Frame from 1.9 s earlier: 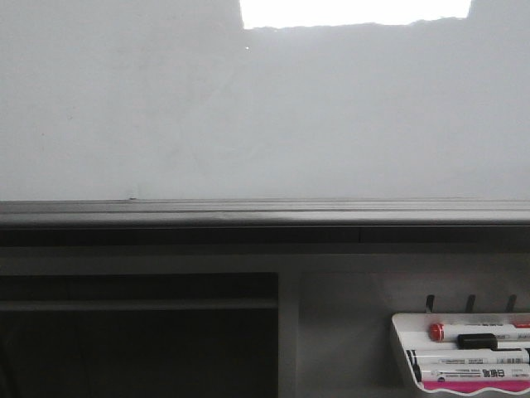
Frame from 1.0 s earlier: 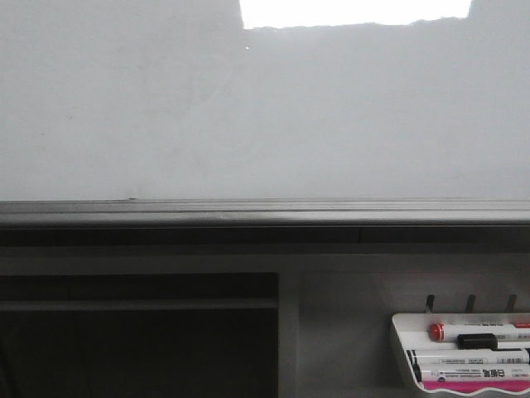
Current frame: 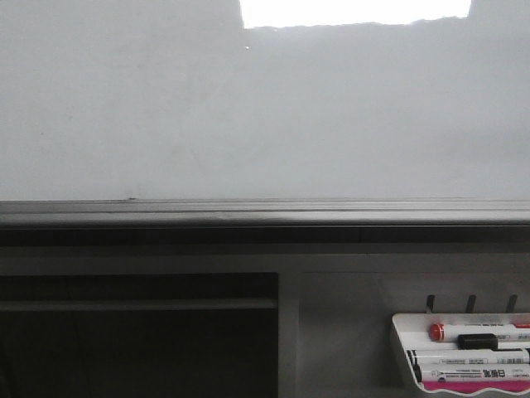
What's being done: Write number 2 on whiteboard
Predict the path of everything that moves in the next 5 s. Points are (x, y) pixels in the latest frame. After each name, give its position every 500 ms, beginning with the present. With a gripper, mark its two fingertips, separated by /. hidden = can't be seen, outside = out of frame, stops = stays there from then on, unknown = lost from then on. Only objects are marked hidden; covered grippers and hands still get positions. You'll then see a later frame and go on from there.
black-tipped marker with taped red ball: hidden hidden hidden hidden hidden hidden (25, 2) (104, 13) (127, 11) (145, 10) (145, 9)
left gripper: outside outside outside outside outside outside (45, 36)/(35, 17) (121, 44)/(111, 24) (147, 37)/(136, 18) (168, 31)/(156, 13) (168, 31)/(155, 13)

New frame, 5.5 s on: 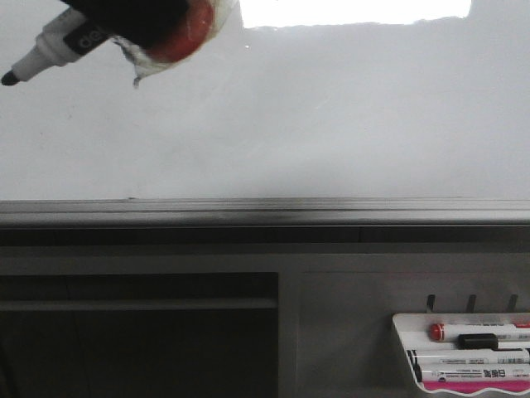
black-tipped marker with taped red ball: (145, 9) (154, 3) (156, 1) (167, 3) (351, 1) (332, 8) (263, 17) (247, 35) (266, 57) (296, 59) (345, 32)
left gripper: (167, 31)/(155, 12) (174, 22)/(163, 6) (176, 17)/(166, 3) (156, 12)/(154, 0) outside outside outside outside outside outside (72, 73)/(83, 37)
right gripper: outside outside outside outside outside outside (254, 12)/(282, 17) (256, 27)/(283, 30) (275, 49)/(301, 52) (319, 52)/(335, 50) (402, 27)/(391, 14)

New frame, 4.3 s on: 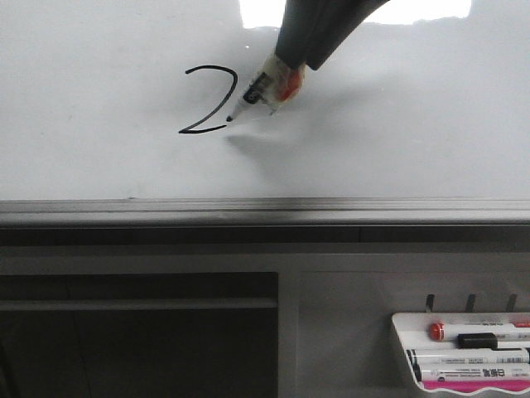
black-tipped marker with taped red ball: (277, 70) (325, 42) (361, 20) (345, 16) (335, 14) (331, 10) (131, 2) hidden hidden hidden hidden
left gripper: outside outside (94, 76)/(103, 41) (206, 94)/(207, 57) (272, 102)/(269, 69) (268, 98)/(265, 67) (108, 43)/(106, 19) outside outside outside outside
right gripper: (287, 62)/(312, 65) (369, 37)/(369, 29) (431, 17)/(410, 0) (410, 18)/(391, 1) (397, 18)/(379, 1) (424, 13)/(400, 0) outside outside outside outside outside

